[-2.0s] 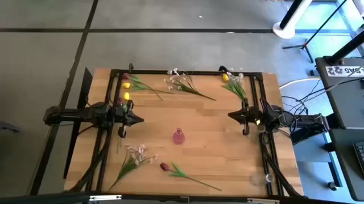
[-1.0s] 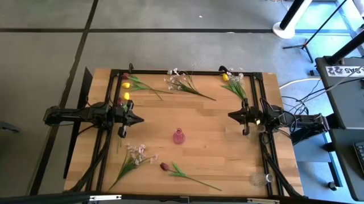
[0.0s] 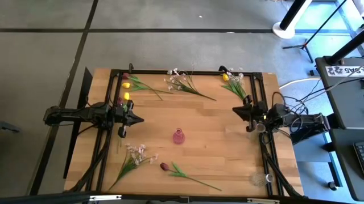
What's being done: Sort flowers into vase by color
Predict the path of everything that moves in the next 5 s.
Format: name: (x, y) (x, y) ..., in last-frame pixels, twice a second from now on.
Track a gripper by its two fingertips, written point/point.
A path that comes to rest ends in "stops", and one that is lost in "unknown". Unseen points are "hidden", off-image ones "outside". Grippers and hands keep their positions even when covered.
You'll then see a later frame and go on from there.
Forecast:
white blossom sprig: (185, 84) (185, 84) (185, 84) (192, 85) (198, 86) (203, 90) (201, 101) (201, 101) (199, 88) (223, 86) (271, 96)
robot's right gripper: (233, 109)/(232, 108) (209, 100)/(210, 98) (197, 91)/(200, 87) (196, 94)/(199, 90) (199, 93)/(200, 93) (214, 104)/(214, 103) (210, 106)/(213, 102) (200, 106)/(203, 102) (198, 91)/(198, 90) (222, 94)/(222, 94) (264, 108)/(264, 107)

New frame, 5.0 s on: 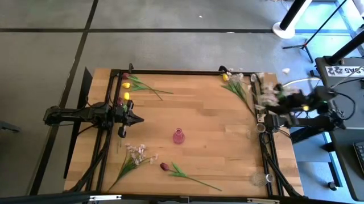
white blossom sprig: (271, 96) (273, 105) (269, 107) (264, 110) (263, 113) (263, 116) (262, 116) (261, 117) (259, 119) stops
robot's right gripper: (264, 108)/(264, 107) (269, 118)/(269, 117) (267, 114)/(267, 114) (260, 118)/(260, 116) (268, 122)/(267, 114) (277, 117)/(274, 109) (275, 94)/(275, 86) (252, 67)/(261, 61) (239, 65)/(247, 61) (234, 78)/(240, 74) (237, 93)/(243, 90)

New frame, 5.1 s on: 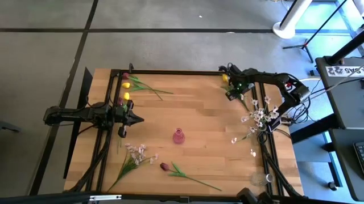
white blossom sprig: (258, 120) (258, 120) (258, 121) (258, 121) (257, 122) (257, 123) (257, 123) (257, 123) (257, 123) (256, 123) (249, 120)
white blossom sprig: (239, 88) (218, 101) (217, 104) (217, 107) stops
yellow tulip: (234, 90) (214, 103) (213, 105) (212, 106) stops
clear glass vase: (255, 131) (255, 131) (255, 131) (255, 131) (255, 131) (255, 131) (255, 131) (255, 131) (255, 131) (254, 131) (247, 126)
robot's right gripper: (235, 96)/(241, 92) (213, 112)/(217, 107) (224, 111)/(225, 103) (240, 127)/(241, 116) (253, 130)/(254, 118) (249, 131)/(251, 120) (250, 141)/(252, 127) (252, 143)/(254, 130) (256, 141)/(257, 130) (257, 139)/(258, 131) (247, 135)/(247, 126)

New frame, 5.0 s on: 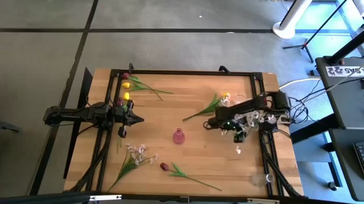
white blossom sprig: (249, 120) (239, 117) (235, 115) (237, 114) (239, 113) stops
white blossom sprig: (216, 108) (216, 108) (216, 108) (216, 108) (216, 106) (215, 101) (214, 97) (214, 93) (216, 91) (217, 90) (209, 75)
yellow tulip: (211, 107) (211, 107) (211, 107) (211, 107) (211, 105) (210, 101) (210, 97) (210, 94) (211, 93) (211, 91) (200, 81)
clear glass vase: (247, 126) (242, 123) stops
robot's right gripper: (247, 135)/(247, 126) (241, 131)/(241, 122) (236, 132)/(237, 119) (223, 127)/(224, 113) (206, 108)/(215, 102) (209, 106)/(218, 106) (208, 97)/(212, 97) (213, 87)/(218, 85) (215, 94)/(220, 94) (215, 94)/(217, 94) (208, 79)/(208, 79)

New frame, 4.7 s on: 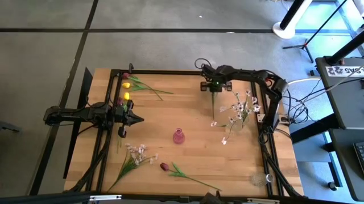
white blossom sprig: (240, 112) (240, 112) (240, 112) (240, 112) (240, 112) (240, 113) (240, 115) (239, 114) (240, 113) (242, 118) (245, 120)
white blossom sprig: (214, 85) (205, 69) (192, 69) (216, 108) (250, 114) (267, 109) (266, 105) (265, 102) (260, 98) (258, 99) (257, 104)
yellow tulip: (209, 87) (193, 77) (192, 90) (193, 95) stops
robot's left gripper: (144, 121)/(144, 121) (144, 121)/(144, 121) (144, 121)/(144, 121) (144, 121)/(144, 121) (144, 121)/(144, 121) (144, 121)/(144, 121) (144, 121)/(144, 121) (144, 121)/(144, 121) (144, 114)/(144, 114) (135, 114)/(135, 114) (133, 117)/(133, 117)
robot's right gripper: (213, 90)/(213, 90) (206, 77)/(206, 77) (195, 83)/(195, 83) (216, 116)/(216, 116) (249, 127)/(249, 127) (255, 112)/(255, 112) (258, 106)/(258, 106) (255, 108)/(255, 108) (253, 104)/(253, 104) (252, 109)/(252, 108) (255, 118)/(254, 111)

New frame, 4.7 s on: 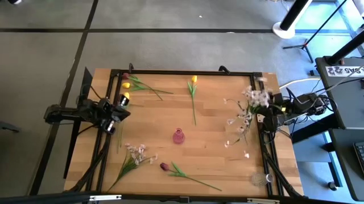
white blossom sprig: (243, 120) (246, 121) (248, 121) (249, 121) (250, 122) (251, 122) (249, 120) (249, 119) (249, 120) (248, 117) (247, 112)
white blossom sprig: (257, 101) (257, 106) (257, 111) (257, 113) (257, 112) (257, 112) (258, 111) (259, 111) (260, 112) (260, 111) (258, 107)
clear glass vase: (243, 127) (243, 128) (243, 128) (243, 129) (243, 129) (243, 129) (243, 129) (243, 129) (243, 129) (241, 128) (235, 124)
robot's left gripper: (130, 114)/(130, 114) (133, 117)/(133, 117) (135, 119)/(135, 119) (160, 129)/(160, 129) (144, 160)/(144, 160) (128, 176)/(128, 176) (141, 162)/(141, 163) (150, 145)/(150, 145) (150, 144)/(150, 144) (149, 145)/(149, 145) (146, 143)/(146, 143)
robot's right gripper: (252, 110)/(252, 109) (259, 117)/(258, 110) (269, 110)/(268, 102) (270, 99)/(270, 91) (268, 95)/(269, 87) (274, 106)/(270, 96) (258, 146)/(251, 138) (269, 171)/(265, 164) (264, 152)/(268, 145) (248, 138)/(254, 134) (242, 128)/(249, 126)

